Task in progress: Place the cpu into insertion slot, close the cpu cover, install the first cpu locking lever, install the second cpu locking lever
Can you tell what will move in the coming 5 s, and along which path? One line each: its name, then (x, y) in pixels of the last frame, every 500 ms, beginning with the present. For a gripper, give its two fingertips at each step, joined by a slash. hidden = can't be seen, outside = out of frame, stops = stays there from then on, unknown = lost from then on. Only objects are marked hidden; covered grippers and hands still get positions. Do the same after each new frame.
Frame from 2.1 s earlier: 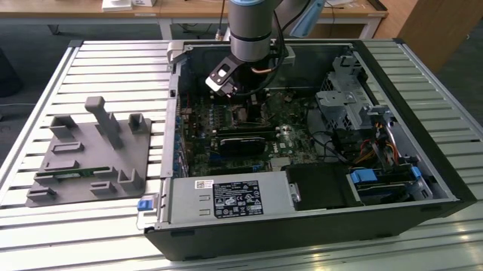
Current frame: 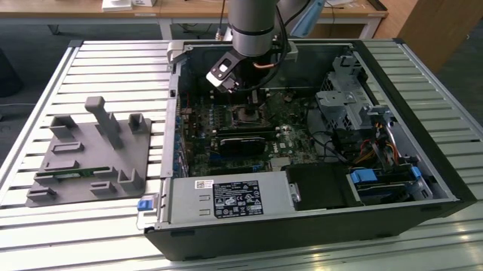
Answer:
gripper: (250, 120)/(249, 117) (249, 118)/(249, 118) (249, 118)/(249, 118) (249, 118)/(249, 117) (250, 117)/(250, 117) (250, 115)/(250, 115) (250, 113)/(250, 113) (250, 110)/(250, 110) stops

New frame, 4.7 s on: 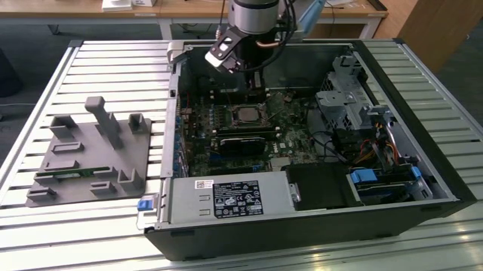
gripper: (251, 106)/(251, 106) (251, 107)/(251, 107) (256, 107)/(256, 107) (258, 104)/(258, 104) (261, 101)/(261, 101) (266, 101)/(266, 100) (267, 101)/(267, 101) (271, 101)/(271, 101) (273, 101)/(273, 101) (275, 101)/(275, 101) (279, 101)/(279, 101)

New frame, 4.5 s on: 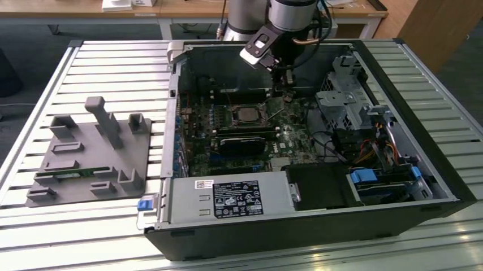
gripper: (275, 101)/(275, 101) (279, 101)/(279, 101) (281, 101)/(281, 101) (283, 101)/(283, 101) (284, 102)/(284, 101) (286, 101)/(286, 101) (288, 101)/(287, 101) (289, 101)/(289, 101) (289, 103)/(289, 102) stops

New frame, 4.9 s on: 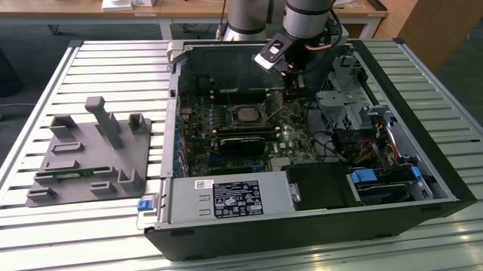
metal CPU socket cover: (273, 105) (272, 104) (270, 104) (269, 103) (268, 103) (267, 102) stops
gripper: (287, 104)/(287, 104) (284, 105)/(284, 104) (282, 105)/(282, 105) (281, 105)/(281, 105) (279, 105)/(279, 105) (278, 105)/(277, 105) (276, 105)/(276, 105) (275, 105)/(275, 105) stops

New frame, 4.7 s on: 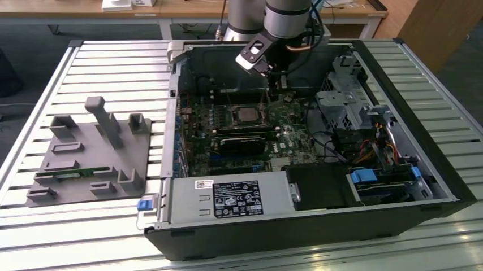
metal CPU socket cover: (264, 102) (264, 102) (261, 102) (256, 104) (251, 110) (248, 113) stops
gripper: (272, 105)/(272, 105) (271, 105)/(271, 105) (270, 105)/(270, 105) (269, 105)/(269, 105) (268, 105)/(268, 105) (266, 106)/(266, 106) (262, 108)/(262, 107) (260, 110)/(260, 110) (260, 110)/(260, 110) (254, 111)/(254, 111) (252, 112)/(252, 112)

